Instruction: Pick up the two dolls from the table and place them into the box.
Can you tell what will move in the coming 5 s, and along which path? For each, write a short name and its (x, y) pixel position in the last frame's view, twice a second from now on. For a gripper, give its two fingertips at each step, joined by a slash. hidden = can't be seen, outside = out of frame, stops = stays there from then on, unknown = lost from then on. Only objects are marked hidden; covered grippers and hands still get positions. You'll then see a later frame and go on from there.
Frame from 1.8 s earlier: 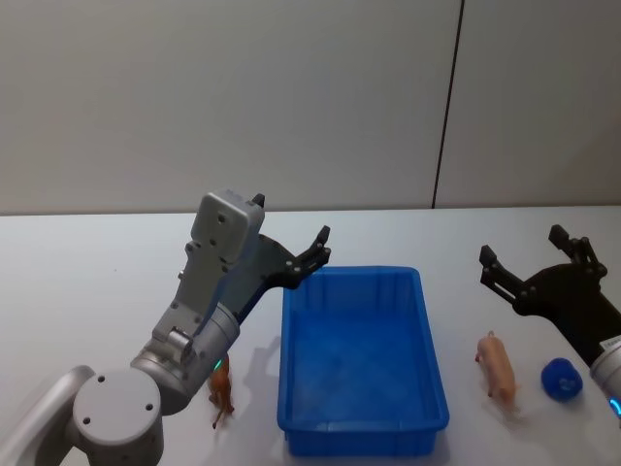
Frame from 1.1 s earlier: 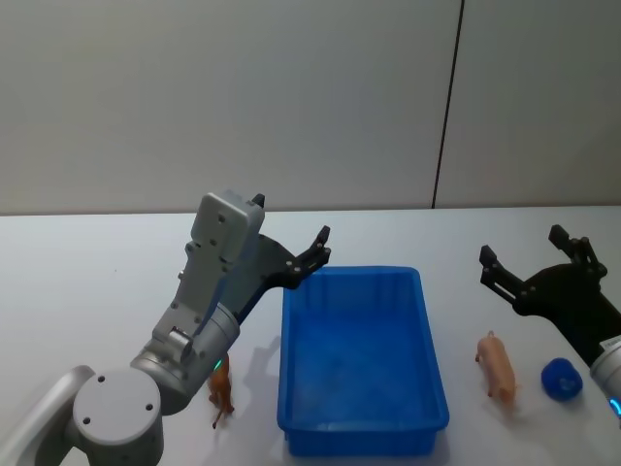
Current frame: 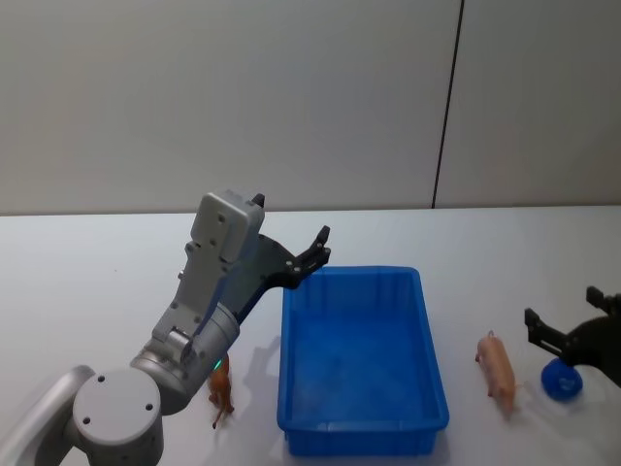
round blue toy: (562, 379) (562, 379) (562, 379) (562, 379) (562, 373) (557, 350) (527, 303) (465, 290) (390, 315) (347, 356) (313, 388)
robot's right gripper: (528, 315)/(587, 293) (539, 349)/(595, 325) (539, 374)/(592, 351) (532, 383)/(579, 362) (542, 378)/(569, 367) (543, 353)/(565, 344) (515, 297)/(532, 288) (449, 280)/(461, 271) (371, 315)/(392, 296) (348, 333)/(387, 294) (382, 322)/(427, 286)

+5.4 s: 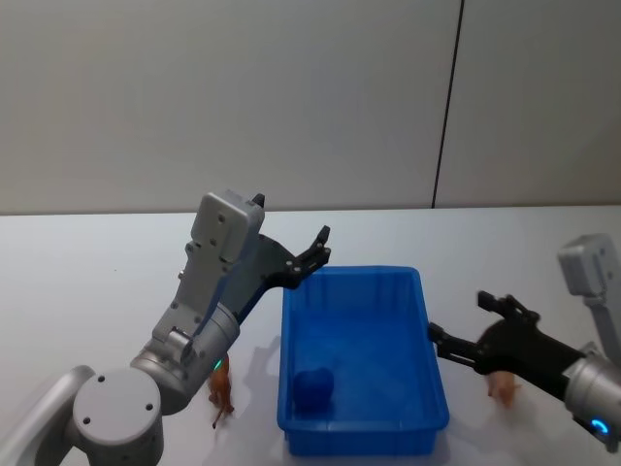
pink toy pig: (497, 371) (497, 371) (497, 371) (497, 371) (497, 366) (494, 330) (470, 289) (416, 283) (368, 336) (352, 365) (352, 365)
robot's right gripper: (432, 329)/(479, 298) (467, 358)/(517, 330) (474, 381)/(523, 356) (473, 379)/(515, 361) (483, 366)/(502, 358) (484, 339)/(503, 331) (464, 288)/(483, 279) (404, 279)/(421, 267) (367, 298)/(399, 272) (384, 296)/(430, 262) (439, 294)/(487, 264)

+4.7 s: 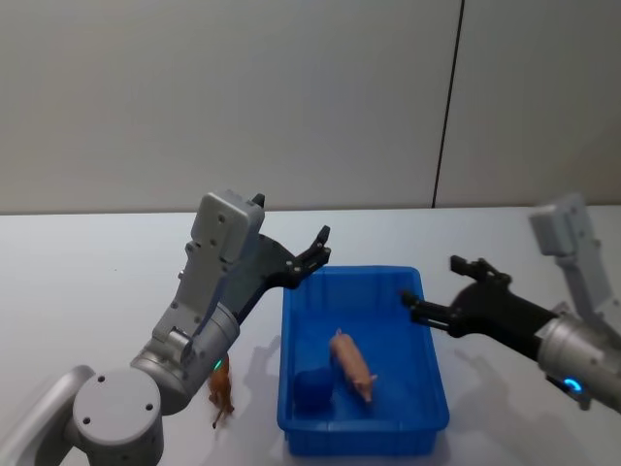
brown toy lion: (218, 370) (218, 370) (218, 370) (218, 370) (218, 370) (218, 370) (218, 370) (217, 364) (215, 353) (223, 317) (256, 271)
robot's left gripper: (261, 193)/(323, 225) (261, 193)/(323, 225) (237, 211)/(300, 240) (198, 267)/(262, 289) (190, 319)/(253, 338) (188, 355)/(249, 373) (188, 367)/(240, 382) (200, 373)/(224, 380) (201, 370)/(221, 376) (205, 330)/(225, 337) (239, 278)/(258, 288)
robot's right gripper: (406, 294)/(453, 261) (451, 294)/(500, 265) (465, 294)/(514, 265) (469, 294)/(519, 266) stops

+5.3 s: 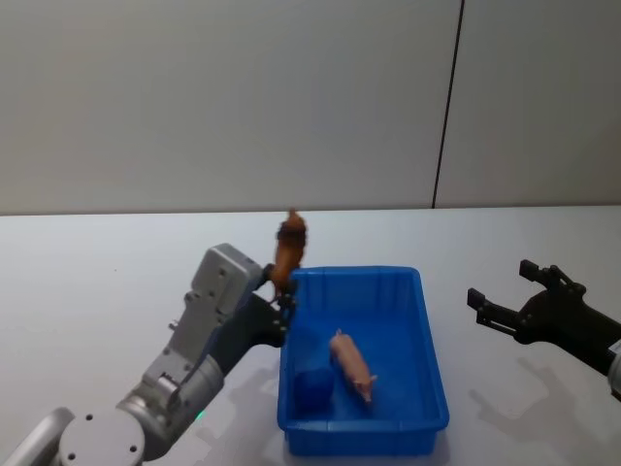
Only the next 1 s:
pink toy pig: (352, 365) (367, 376) (381, 387)
brown toy lion: (288, 252) (327, 288) (365, 323)
robot's left gripper: (275, 265)/(294, 277) (311, 264)/(342, 287) (293, 243)/(347, 284)

